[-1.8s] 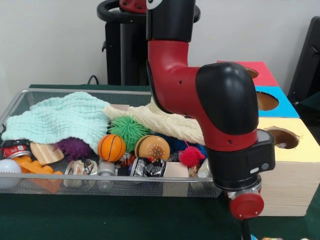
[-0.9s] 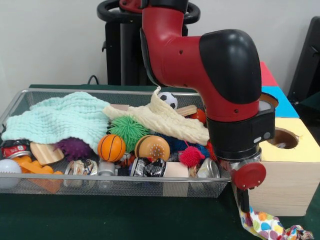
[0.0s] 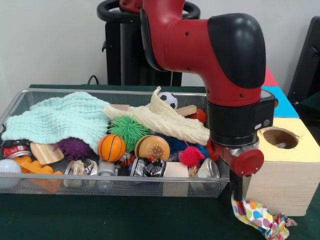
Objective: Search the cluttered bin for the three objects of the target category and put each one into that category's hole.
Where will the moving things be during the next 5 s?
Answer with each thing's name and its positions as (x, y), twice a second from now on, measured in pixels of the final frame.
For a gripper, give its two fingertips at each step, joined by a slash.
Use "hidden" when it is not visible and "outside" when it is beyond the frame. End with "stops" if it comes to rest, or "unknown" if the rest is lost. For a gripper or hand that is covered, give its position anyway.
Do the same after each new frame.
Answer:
colorful polka-dot cloth: (262, 219) (271, 215) (274, 212) (275, 211) (276, 207) (274, 204) (278, 200) (282, 190) (289, 177) (298, 169) (299, 167)
wooden three-hole sorting box: (264, 141) (265, 140) (267, 140) (268, 139) (269, 138) (270, 137) (268, 139) (265, 140) stops
gripper: (232, 194)/(232, 194) (247, 187)/(247, 187) (253, 184)/(253, 184) (254, 182)/(254, 182) (256, 175)/(256, 175) (257, 170)/(257, 170) (259, 163)/(259, 163) (263, 151)/(263, 151) (278, 135)/(278, 135) (289, 128)/(289, 128) (290, 125)/(290, 125)

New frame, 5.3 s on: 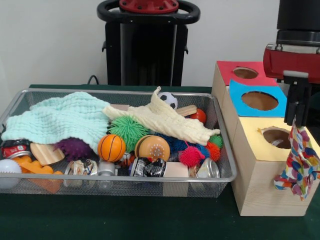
colorful polka-dot cloth: (298, 164) (300, 160) (303, 154) (308, 145) (312, 135) (311, 125) (306, 121) (303, 122) (301, 123) (298, 119) (294, 114)
gripper: (289, 124)/(289, 124) (293, 120)/(293, 120) (292, 114)/(292, 114) (304, 105)/(304, 105) (314, 93)/(314, 93) (309, 83)/(309, 83) (304, 83)/(304, 83) (296, 85)/(296, 85) (291, 86)/(291, 86) (286, 85)/(286, 85) (287, 79)/(287, 79)

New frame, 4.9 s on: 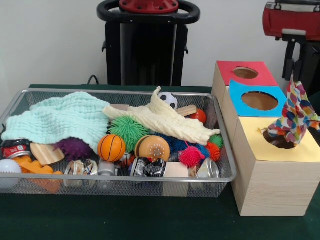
colorful polka-dot cloth: (294, 115) (294, 114) (294, 115) (294, 117) (293, 119) (292, 120) (291, 121) (291, 122) (291, 126) (287, 129) (283, 133)
gripper: (286, 79)/(286, 79) (284, 77)/(284, 77) (282, 77)/(282, 77) (280, 81)/(280, 81) (279, 82)/(279, 82) (278, 84)/(278, 84) (279, 85)/(279, 85) (279, 87)/(279, 87) (273, 96)/(273, 96) (261, 102)/(261, 102) (258, 106)/(258, 106)

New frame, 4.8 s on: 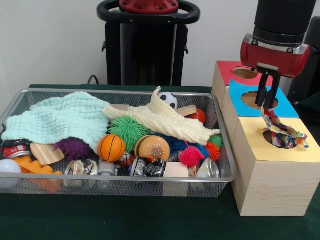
gripper: (259, 105)/(259, 105) (260, 108)/(260, 108) (263, 109)/(263, 109) (274, 108)/(274, 108) (278, 111)/(278, 111) (269, 122)/(266, 121) (277, 129)/(254, 123) (280, 128)/(258, 122) (285, 127)/(262, 121) (287, 126)/(264, 120) (296, 118)/(272, 113)

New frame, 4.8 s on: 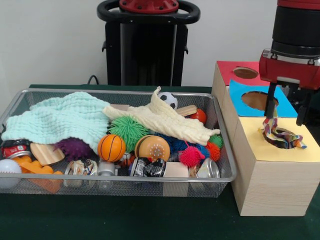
gripper: (291, 122)/(268, 117) (302, 115)/(278, 110) (300, 114)/(276, 109) (280, 114)/(275, 113) (273, 113)/(273, 113) (275, 113)/(275, 113) (278, 116)/(278, 116) (278, 121)/(278, 121) (275, 124)/(275, 124) (276, 126)/(276, 126) (271, 133)/(271, 133)

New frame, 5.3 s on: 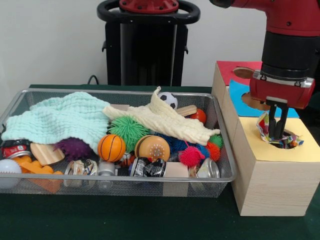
colorful polka-dot cloth: (278, 134) (278, 136) (278, 137) (278, 143) (278, 148) (278, 149) (278, 149) (278, 149) hidden (278, 149) (278, 149)
gripper: (269, 136)/(269, 136) (269, 138)/(269, 138) (273, 143)/(273, 143) (273, 153)/(273, 153) (271, 159)/(271, 159) (271, 159)/(271, 159) (270, 160)/(270, 160) (270, 156)/(270, 156) (269, 143)/(269, 143) (267, 132)/(267, 132) (262, 121)/(262, 121)

